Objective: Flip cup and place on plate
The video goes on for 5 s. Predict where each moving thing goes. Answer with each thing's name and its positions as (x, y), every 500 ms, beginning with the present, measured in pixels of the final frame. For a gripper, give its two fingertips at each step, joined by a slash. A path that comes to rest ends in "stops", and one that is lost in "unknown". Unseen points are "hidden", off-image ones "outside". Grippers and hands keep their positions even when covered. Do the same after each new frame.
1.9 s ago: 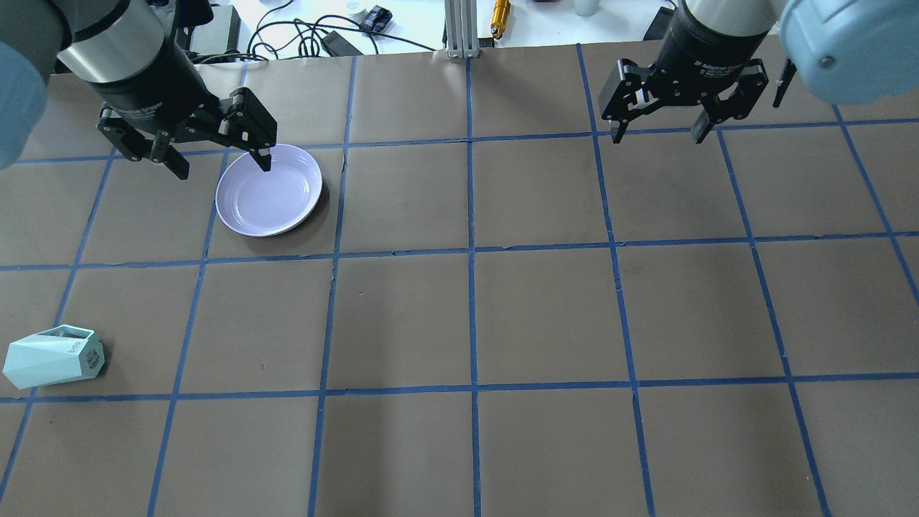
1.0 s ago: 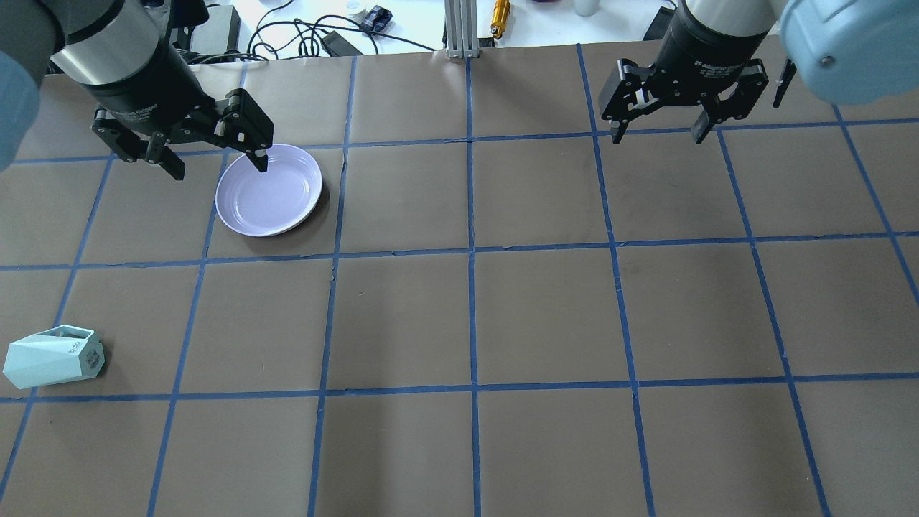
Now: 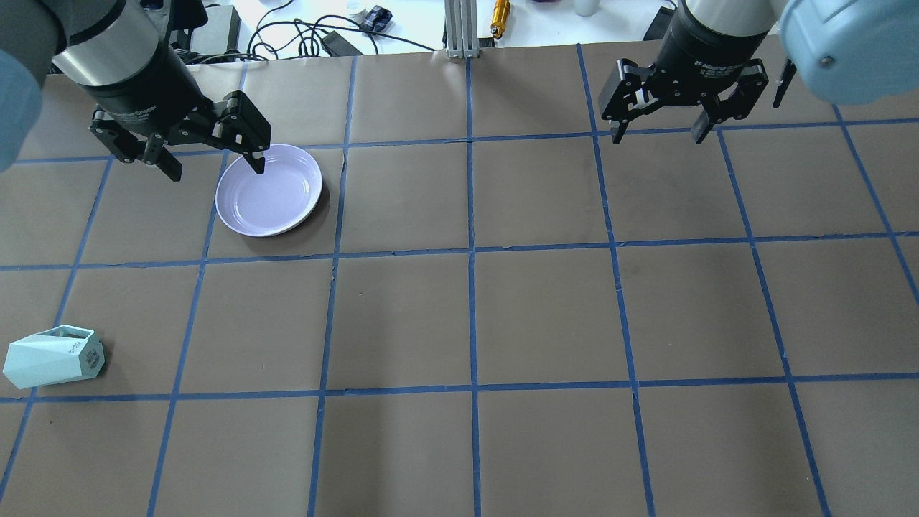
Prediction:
robot's left gripper: (184, 175)/(260, 168) (180, 175)/(256, 168) (138, 175)/(215, 170) (45, 187)/(122, 185) outside/(48, 223) outside/(1, 262) outside outside outside outside/(2, 349) (9, 356)/(15, 352)

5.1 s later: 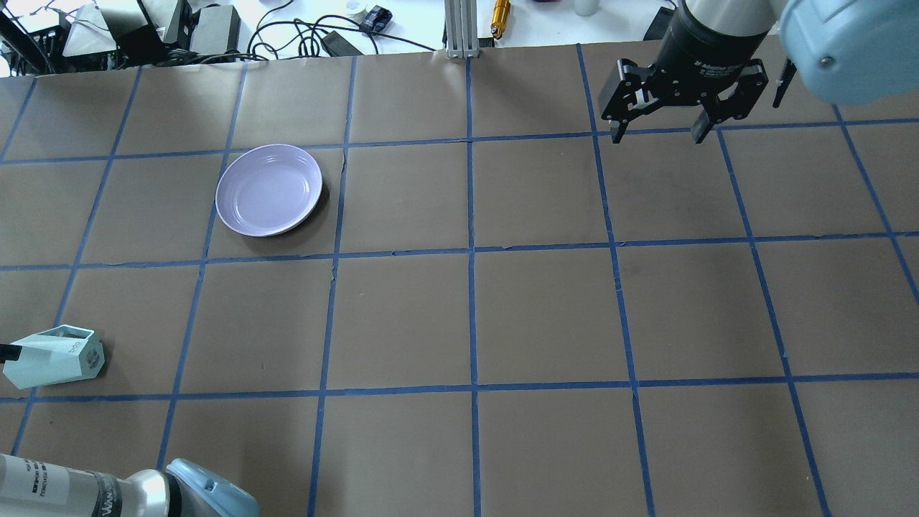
mint green faceted cup: (55, 356) (55, 356) (60, 356) (58, 330) (57, 305) (84, 259) (148, 207) (192, 173) (211, 170) (229, 169) (242, 181)
robot's left gripper: (15, 357)/(19, 353) (30, 361)/(29, 355) (39, 356)/(38, 352) (38, 346)/(38, 345) (34, 314)/(34, 314) (67, 256)/(68, 256) (151, 200)/(152, 200) (199, 170)/(201, 170) (221, 164)/(223, 164) (240, 173)/(242, 174) (253, 186)/(254, 187)

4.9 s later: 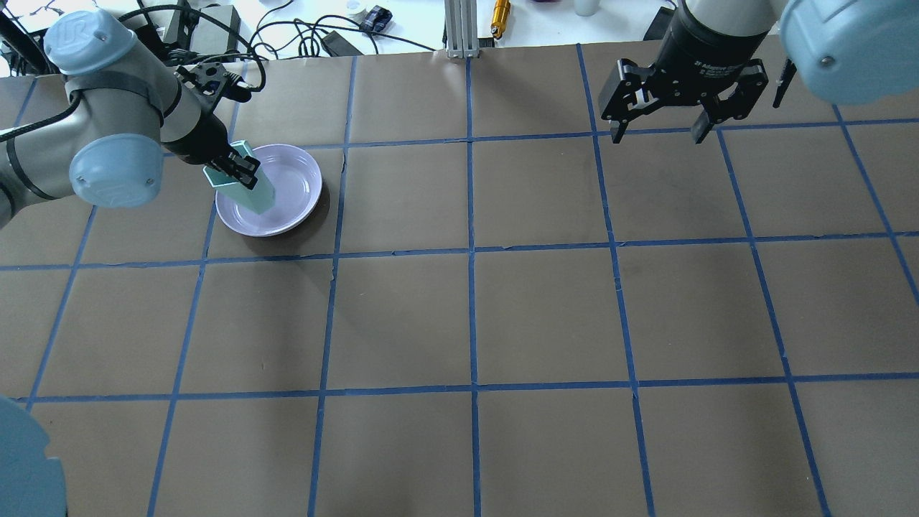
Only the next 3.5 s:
robot's left gripper: (250, 183)/(252, 184) (257, 190)/(259, 190) (261, 195)/(263, 196) (247, 186)/(274, 196) (218, 169)/(266, 181) (198, 163)/(258, 171) (200, 175)/(272, 171) (222, 186)/(298, 174)

